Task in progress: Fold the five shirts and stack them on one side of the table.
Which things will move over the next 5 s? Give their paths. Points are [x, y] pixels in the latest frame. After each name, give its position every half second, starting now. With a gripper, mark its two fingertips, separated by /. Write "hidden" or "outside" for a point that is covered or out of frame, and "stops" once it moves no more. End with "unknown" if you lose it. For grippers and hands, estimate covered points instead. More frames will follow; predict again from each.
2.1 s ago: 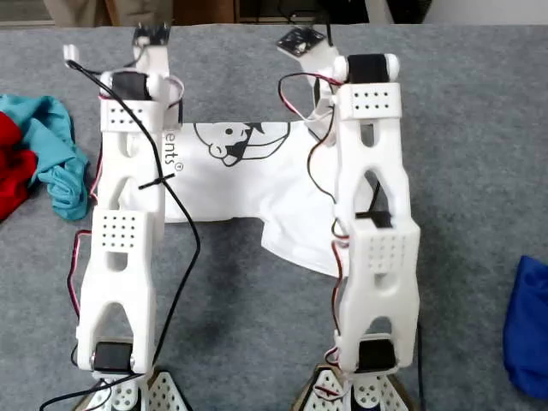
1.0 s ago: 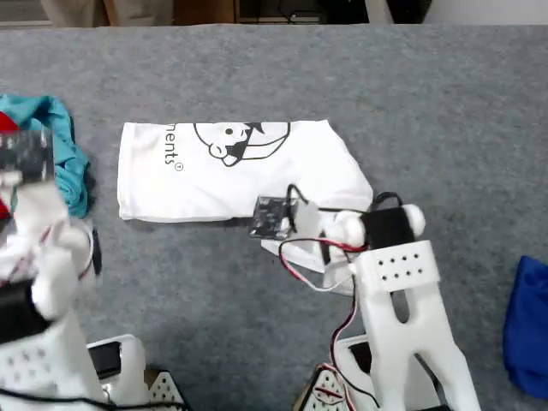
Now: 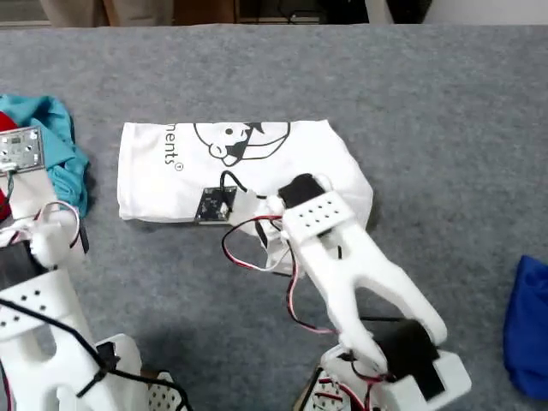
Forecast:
right gripper: [282, 271]/[293, 247] [285, 263]/[295, 246] [292, 265]/[300, 252] [300, 267]/[306, 258] [306, 262]/[311, 257] [309, 232]/[314, 227] [312, 203]/[318, 198] [314, 183]/[321, 176] [312, 183]/[325, 171] [314, 211]/[327, 190] [325, 263]/[335, 240]

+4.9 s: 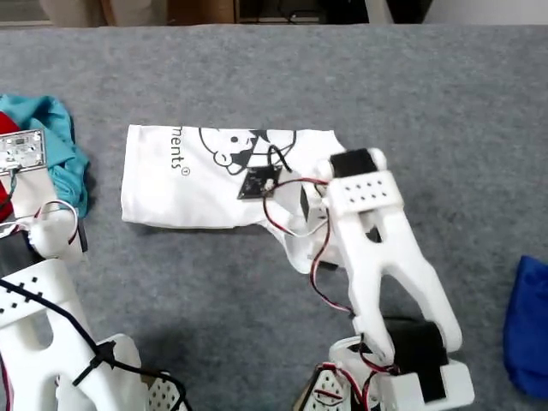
white printed T-shirt: [252, 185] [252, 185] [252, 185] [252, 185] [249, 182] [246, 180] stops
right gripper: [325, 263]/[335, 239] [325, 265]/[335, 242] [330, 259]/[338, 240] [331, 264]/[337, 258] [339, 240]/[344, 235] [347, 217]/[352, 212] [350, 195]/[355, 190] [346, 179]/[352, 173] [343, 178]/[353, 167] [322, 195]/[332, 181] [285, 201]/[293, 191]

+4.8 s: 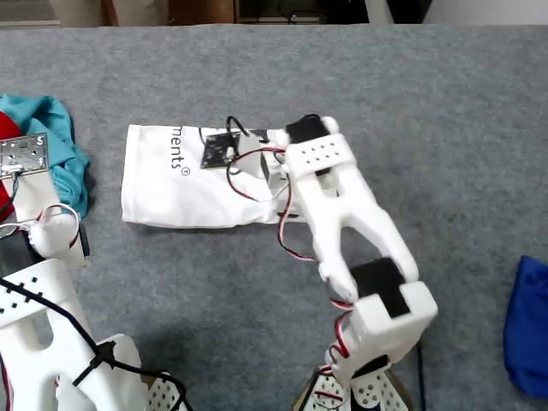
white printed T-shirt: [243, 177] [243, 177] [243, 177] [243, 177] [243, 177] [243, 177] [226, 175] [210, 173] [200, 172] [218, 173] [237, 175]
left gripper: [55, 244]/[82, 233] [55, 246]/[83, 235] [51, 231]/[81, 220] [77, 195]/[109, 187] [101, 182]/[134, 177] [109, 188]/[141, 183] [102, 179]/[125, 175] [96, 170]/[109, 167] [103, 161]/[108, 160] [162, 154]/[168, 153] [221, 147]/[228, 146]
right gripper: [290, 212]/[298, 200] [277, 185]/[285, 177] [298, 147]/[305, 141] [354, 133]/[361, 127] [381, 138]/[387, 131] [383, 141]/[390, 134] [382, 142]/[389, 135] [382, 143]/[388, 136] [387, 143]/[394, 137] [414, 142]/[422, 139] [442, 142]/[450, 141]

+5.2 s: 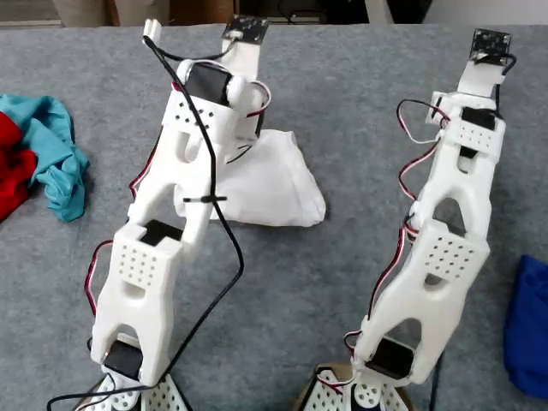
white printed T-shirt: [244, 176] [250, 176] [255, 176] stops
left gripper: [245, 144]/[252, 144] [268, 155]/[275, 155] [286, 160]/[297, 160] [274, 145]/[301, 140] [242, 143]/[261, 140] [275, 181]/[284, 181] [285, 192]/[294, 191] [257, 140]/[269, 139] [218, 166]/[230, 165] [188, 202]/[200, 201] [207, 186]/[217, 185]
right gripper: [453, 141]/[462, 142] [453, 140]/[462, 141] [453, 139]/[462, 140] [453, 139]/[462, 140] [453, 139]/[462, 140] [453, 139]/[462, 140] [444, 134]/[453, 134] [399, 109]/[408, 107] [332, 119]/[342, 113] [279, 133]/[290, 124] [298, 125]/[305, 119]

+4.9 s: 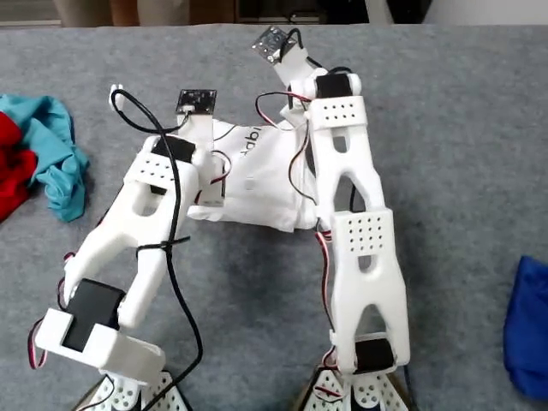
white printed T-shirt: [255, 176] [256, 176] [256, 176] [256, 176] [267, 186] stops
left gripper: [205, 199]/[216, 198] [211, 135]/[221, 133] [213, 140]/[223, 138] [215, 146]/[224, 144] [213, 145]/[223, 143] [212, 144]/[222, 142] [177, 127]/[191, 124] [141, 111]/[160, 106] [105, 156]/[132, 148] [68, 241]/[105, 229] [68, 241]/[106, 229]
right gripper: [297, 126]/[304, 120] [301, 121]/[307, 115] [298, 158]/[304, 151] [295, 194]/[301, 187] [321, 223]/[327, 217] [306, 202]/[313, 194] [287, 205]/[294, 197] [269, 208]/[275, 199] [261, 203]/[268, 194] [261, 193]/[268, 185] [288, 156]/[295, 149]

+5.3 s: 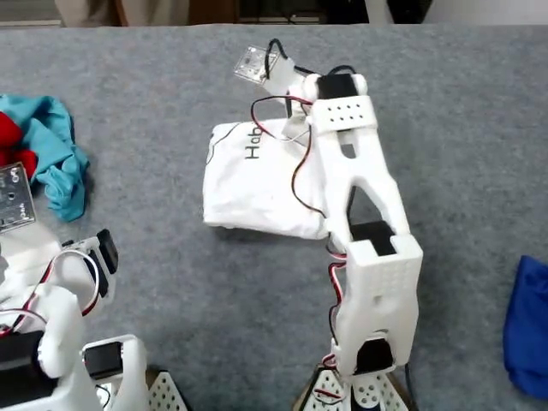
white printed T-shirt: [266, 180] [267, 180] [267, 181] [267, 181] [267, 181] [267, 181] [270, 180] [274, 172] [276, 166] [278, 170] [279, 170]
left gripper: [68, 242]/[106, 230] [69, 243]/[107, 232] [69, 244]/[107, 233] [71, 250]/[108, 239] [72, 255]/[109, 245] [74, 259]/[110, 249] stops
right gripper: [297, 141]/[304, 134] [307, 151]/[314, 143] [316, 160]/[324, 152] [307, 194]/[315, 183] [298, 228]/[307, 215] [291, 252]/[299, 238] [296, 234]/[303, 226] [309, 209]/[314, 202] [315, 197]/[321, 188] [320, 210]/[329, 198] [316, 215]/[331, 206]

